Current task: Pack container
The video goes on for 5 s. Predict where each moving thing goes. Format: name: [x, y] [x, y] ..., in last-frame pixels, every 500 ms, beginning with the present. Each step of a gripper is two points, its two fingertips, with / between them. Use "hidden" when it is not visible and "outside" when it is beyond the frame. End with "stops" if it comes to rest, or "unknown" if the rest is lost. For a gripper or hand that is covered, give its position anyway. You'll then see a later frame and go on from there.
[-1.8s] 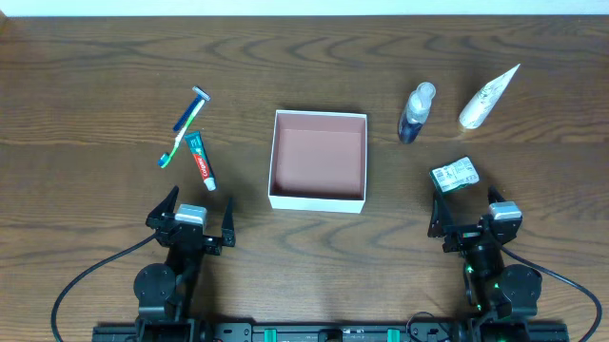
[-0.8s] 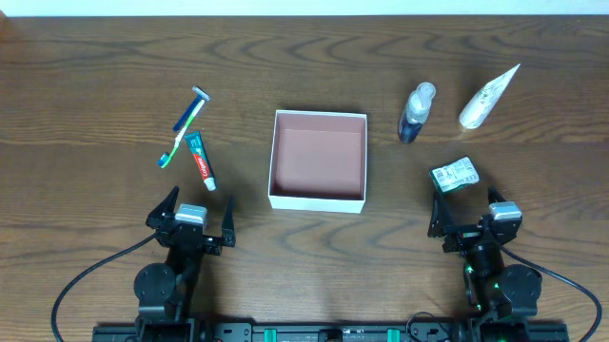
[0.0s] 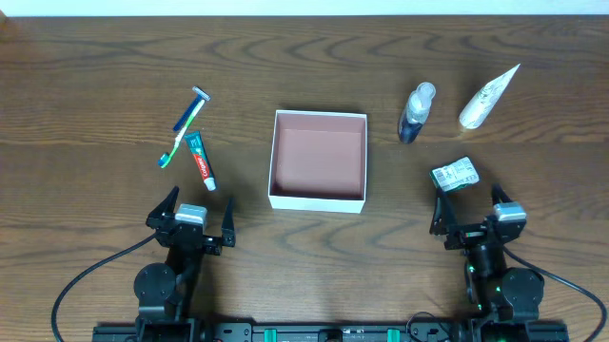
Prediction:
white lotion tube: [486, 99] [486, 99] [486, 99] [486, 99] [486, 99] [486, 99] [486, 99] [485, 97] [488, 94] [483, 71] [386, 84]
right gripper: [439, 188]/[495, 183] [454, 172]/[513, 170] [454, 98]/[514, 69] [482, 66]/[530, 74] [494, 61]/[531, 99] [488, 63]/[522, 96] [484, 69]/[517, 97] [491, 78]/[502, 88] [495, 75]/[506, 85] [495, 58]/[503, 71] [397, 71]/[406, 83]

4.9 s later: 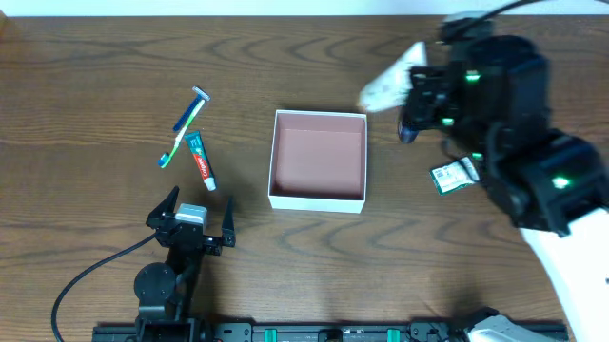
white lotion tube: [395, 81] [351, 96] [308, 112] [290, 114] stops
right gripper: [407, 68]/[416, 81] [355, 83]/[366, 90] [303, 98]/[316, 99] [284, 101]/[297, 101] [282, 101]/[295, 101] [280, 103]/[295, 103] [272, 105]/[306, 105] [346, 101]/[396, 106] [433, 144]/[478, 173] [426, 173]/[470, 201] [430, 165]/[471, 198]

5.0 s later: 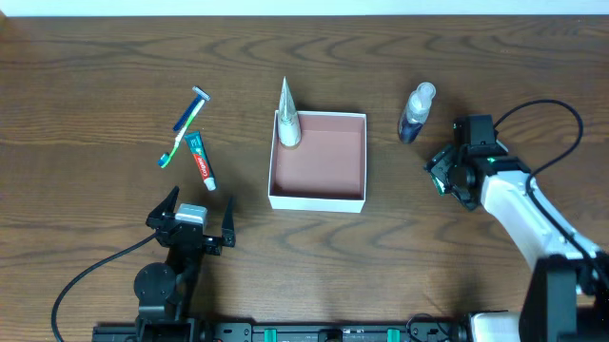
green and white soap packet: [454, 176] [459, 180] [462, 180] [458, 179] [437, 175] [400, 156] [347, 153] [318, 155] [306, 154] [297, 164] [292, 174]
right gripper: [430, 164]/[471, 198] [442, 169]/[474, 194] [449, 171]/[475, 190] [446, 171]/[471, 188] [428, 169]/[445, 183] [391, 155]/[406, 170] [339, 154]/[354, 168] [310, 155]/[324, 168] [300, 155]/[312, 167] [295, 157]/[306, 174] [293, 158]/[303, 182]

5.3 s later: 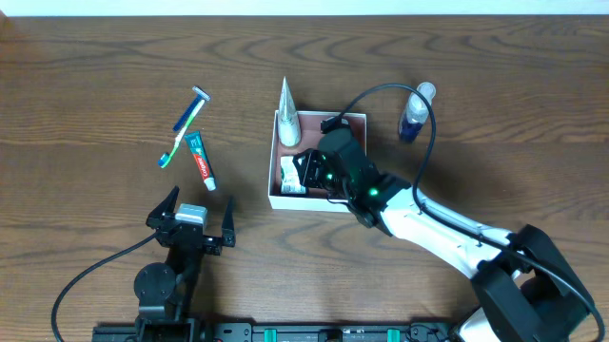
clear bottle of blue liquid: [416, 113] hidden [416, 113] [416, 113] [416, 117] [391, 121] [356, 125] [326, 129] [327, 130] [325, 130] [322, 130]
right gripper: [293, 158]/[303, 183] [372, 95]/[374, 127] [407, 88]/[444, 106] [407, 99]/[437, 112] [407, 103]/[430, 112] [386, 103]/[404, 115] [358, 102]/[371, 120] [333, 101]/[342, 124] [332, 102]/[341, 125] [328, 103]/[337, 125] [323, 104]/[333, 126]

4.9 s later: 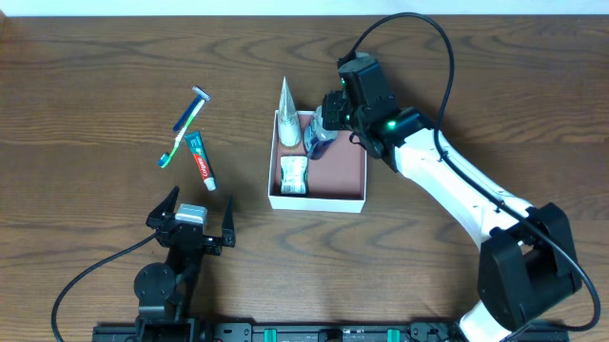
clear bottle of blue liquid: [323, 129] [320, 131] [317, 133] [316, 134] [315, 135] [315, 135] stops
right gripper: [324, 104]/[333, 125] [319, 106]/[330, 128] [310, 108]/[323, 129] [315, 105]/[326, 130] [337, 101]/[343, 128] [343, 106]/[346, 130] [338, 117]/[339, 134] [333, 128]/[333, 139] [329, 131]/[329, 141] [327, 131]/[327, 140] [340, 120]/[340, 130]

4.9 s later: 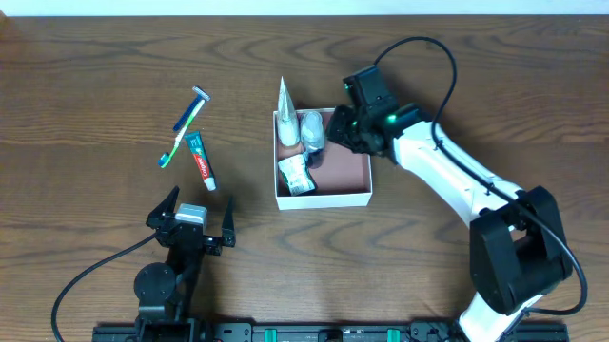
small Colgate toothpaste tube: [201, 160] [201, 160] [201, 160] [201, 160] [201, 160] [201, 160] [200, 162] [199, 164] [209, 115] [307, 113] [340, 126]
left gripper: [177, 186]/[230, 197] [177, 186]/[230, 197] [177, 186]/[230, 197] [176, 177]/[229, 182] [176, 168]/[228, 167] [175, 160]/[226, 152] [182, 162]/[217, 155] [190, 165]/[208, 159] [199, 121]/[219, 117] [297, 119]/[318, 119] [331, 131]/[350, 133]
right gripper: [327, 128]/[327, 138] [389, 89]/[391, 100] [496, 106]/[539, 163] [497, 107]/[541, 165] stops

